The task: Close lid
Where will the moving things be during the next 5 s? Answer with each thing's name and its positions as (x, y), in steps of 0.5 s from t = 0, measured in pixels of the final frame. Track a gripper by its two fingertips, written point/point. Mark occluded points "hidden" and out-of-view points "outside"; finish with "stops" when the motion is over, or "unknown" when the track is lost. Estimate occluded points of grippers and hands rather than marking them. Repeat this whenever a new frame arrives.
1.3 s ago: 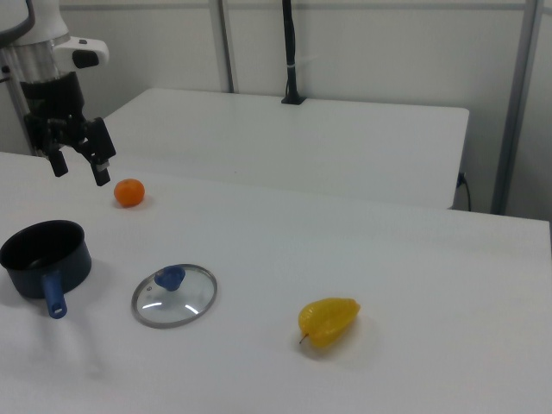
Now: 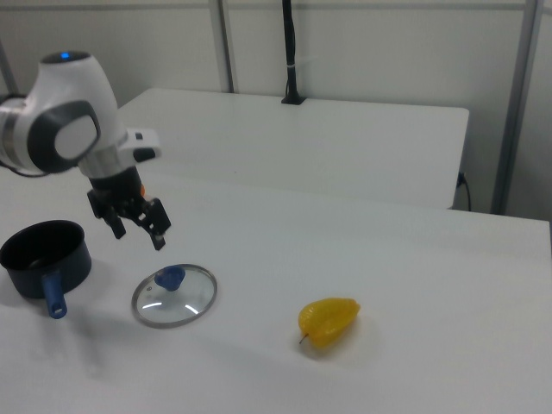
glass lid with blue knob: (174, 295) (174, 295) (175, 295) (176, 294) (178, 293) (146, 269) (94, 232) (54, 234) (40, 239) stops
black robot gripper: (120, 236)/(160, 248) (135, 255)/(172, 267) (148, 271)/(182, 283) (153, 272)/(182, 283) (158, 274)/(183, 284) (128, 252)/(150, 260) (75, 215)/(98, 221) (33, 219)/(56, 223) (18, 225)/(40, 228) stops

